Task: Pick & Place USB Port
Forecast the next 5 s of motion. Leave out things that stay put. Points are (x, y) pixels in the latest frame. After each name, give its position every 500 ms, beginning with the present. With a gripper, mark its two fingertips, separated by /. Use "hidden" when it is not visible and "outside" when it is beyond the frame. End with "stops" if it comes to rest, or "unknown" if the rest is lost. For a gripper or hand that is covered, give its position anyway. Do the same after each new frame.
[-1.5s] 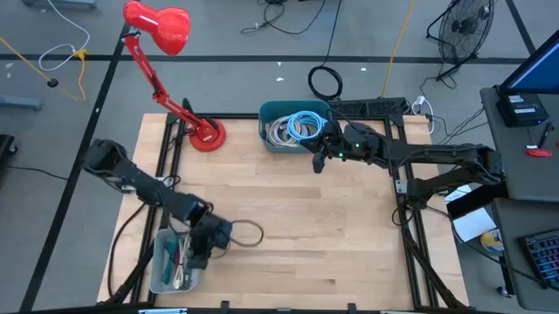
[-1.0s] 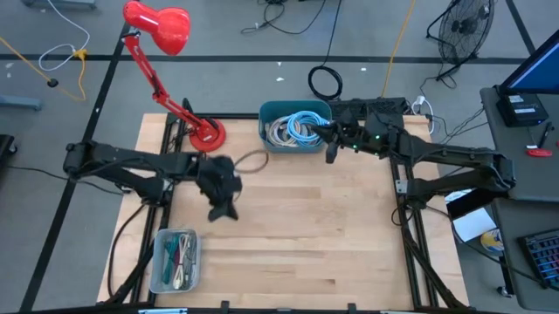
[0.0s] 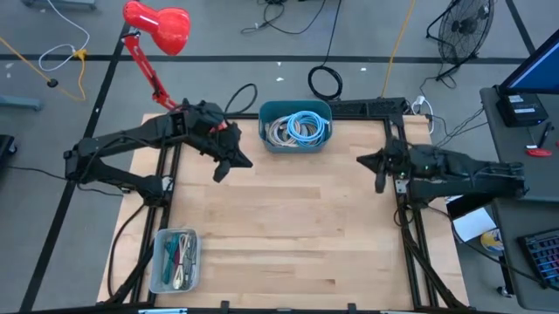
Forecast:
robot's left gripper: (252, 166)/(252, 166) (251, 166)/(251, 166) (249, 167)/(249, 167) (247, 168)/(247, 168) (247, 170)/(247, 170) (247, 170)/(247, 170) (247, 170)/(247, 170) (246, 168)/(246, 168) (235, 179)/(235, 179) (221, 164)/(221, 164) (224, 176)/(224, 176)
robot's right gripper: (358, 158)/(358, 158) (345, 180)/(345, 180) (347, 183)/(347, 183) (350, 185)/(350, 185) (351, 196)/(351, 196) (352, 195)/(352, 195) (351, 194)/(351, 194) (351, 191)/(351, 191) stops

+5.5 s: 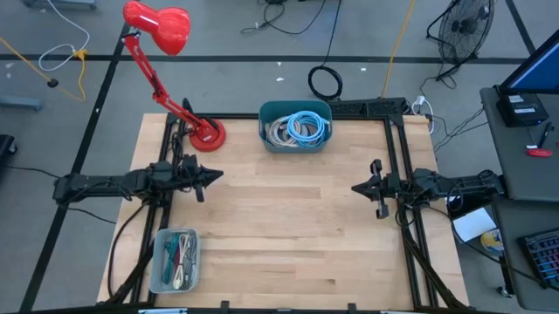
robot's left gripper: (223, 174)/(223, 174) (224, 177)/(224, 178) (224, 173)/(224, 174) (227, 175)/(227, 175) (226, 172)/(226, 173) (224, 172)/(224, 173) (210, 169)/(210, 170) stops

